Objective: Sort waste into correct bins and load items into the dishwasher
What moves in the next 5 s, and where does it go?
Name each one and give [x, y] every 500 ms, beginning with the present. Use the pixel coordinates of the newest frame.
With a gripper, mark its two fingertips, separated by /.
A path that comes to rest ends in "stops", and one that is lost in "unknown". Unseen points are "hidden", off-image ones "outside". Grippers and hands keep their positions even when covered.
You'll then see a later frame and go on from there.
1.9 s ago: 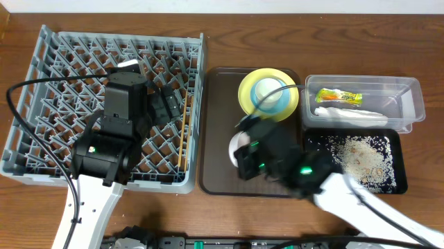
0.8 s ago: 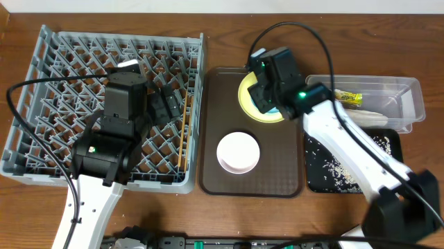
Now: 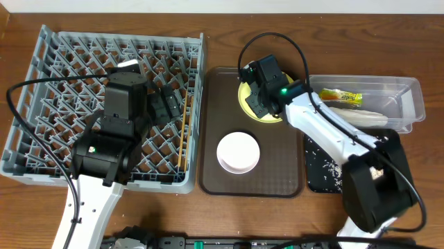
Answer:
white cup: hidden [281, 49] [269, 62] [243, 77] [229, 84] [224, 80] [179, 90] [130, 123] [132, 140] [134, 143] [134, 143]
robot's left gripper: [134, 101]/[170, 90] [133, 99]/[171, 88] [187, 79]/[216, 88] [215, 84]/[233, 100] [220, 87]/[233, 103] [221, 86]/[230, 100] [161, 97]/[176, 92] [115, 141]/[136, 128] [117, 151]/[138, 139] [112, 149]/[143, 132] [112, 133]/[142, 116]
robot's right gripper: [261, 95]/[261, 95] [281, 63]/[281, 63] [282, 74]/[282, 74] [257, 90]/[257, 90] [244, 96]/[244, 96] [249, 107]/[241, 84] [316, 63]/[314, 45] [335, 63]/[357, 69] [343, 67]/[368, 74] [325, 72]/[351, 73] [258, 101]/[280, 89]

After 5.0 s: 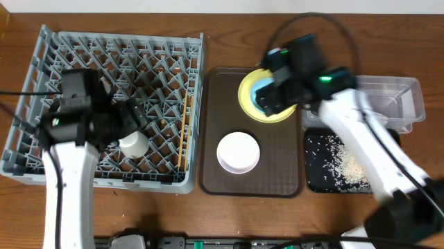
light blue bowl: [270, 95] [270, 95] hidden hidden hidden [209, 13] [156, 55] [124, 93] [126, 99] [124, 104] [134, 100]
robot's left gripper: [112, 133]/[142, 116] [110, 138]/[142, 119] [110, 138]/[142, 119] [110, 139]/[142, 119] [110, 139]/[142, 120] [90, 140]/[122, 115] [97, 145]/[129, 126] stops
robot's right gripper: [258, 101]/[280, 89] [254, 106]/[267, 99] [252, 106]/[257, 103] [253, 108]/[259, 104] [256, 110]/[257, 110] [229, 65]/[229, 65] [136, 52]/[136, 52] [122, 102]/[122, 102] [122, 99]/[122, 99] [120, 104]/[120, 104] [147, 76]/[151, 77]

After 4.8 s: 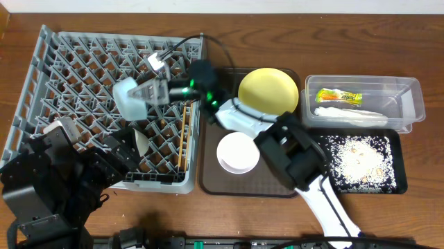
light blue bowl: [130, 99] [144, 102] [154, 104] hidden [153, 102] stops
pinkish white bowl: [238, 153] [238, 153] [238, 153] [238, 153] [238, 153] [238, 153] [238, 151] [220, 134] [191, 112] [184, 122] [177, 125]
robot's left gripper: [99, 148]/[131, 129] [98, 147]/[131, 128] [103, 139]/[134, 121] [189, 129]/[213, 130] [232, 145]/[250, 150] [255, 156]/[268, 161] [256, 160]/[258, 161] [252, 130]/[253, 131] [185, 107]/[185, 106] [181, 111]/[181, 111] [170, 114]/[170, 113]
robot's right gripper: [133, 90]/[134, 90] [169, 63]/[174, 65] [229, 45]/[238, 52] [312, 38]/[345, 46] [340, 54]/[375, 64] stops

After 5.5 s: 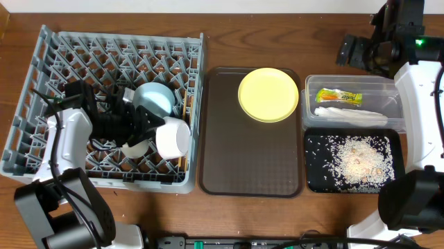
yellow plate: [268, 95] [268, 95] [268, 95] [268, 95] [268, 95] [268, 95] [268, 98] [257, 99] [203, 76] [169, 64] [171, 73]
robot's left gripper: [153, 132]/[163, 122] [161, 117]/[163, 116] [170, 135]/[171, 135] [167, 101]/[183, 98] [221, 86]/[240, 86] [228, 89]/[245, 90] [240, 100]/[249, 101] [234, 87]/[235, 87] [170, 56]/[171, 56] [147, 57]/[148, 57] [154, 69]/[156, 69]

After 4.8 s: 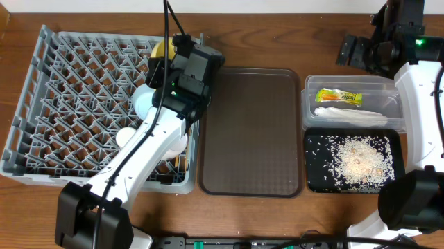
yellow plate: [169, 67] [175, 83] hidden [179, 87] stops
robot's left gripper: [150, 62]/[151, 62] [153, 70]/[162, 72] [133, 55]/[167, 57] [152, 55]/[195, 58] [168, 62]/[209, 65] [165, 79]/[205, 84] [163, 89]/[202, 93] [163, 89]/[202, 94] [163, 89]/[202, 94] [163, 89]/[202, 94] [158, 95]/[197, 100]
robot's right gripper: [341, 54]/[376, 64] [341, 54]/[376, 64] [341, 54]/[376, 64] [341, 54]/[376, 64] [341, 54]/[376, 64] [351, 51]/[389, 60] outside [365, 126]/[413, 133] [340, 138]/[378, 144] stops

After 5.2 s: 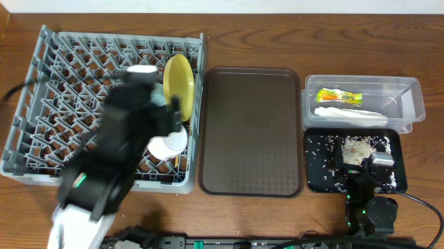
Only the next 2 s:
robot's left gripper: [129, 98]/[172, 98] [100, 149]/[138, 140] [113, 133]/[143, 128] [124, 146]/[152, 137] [124, 146]/[152, 138]

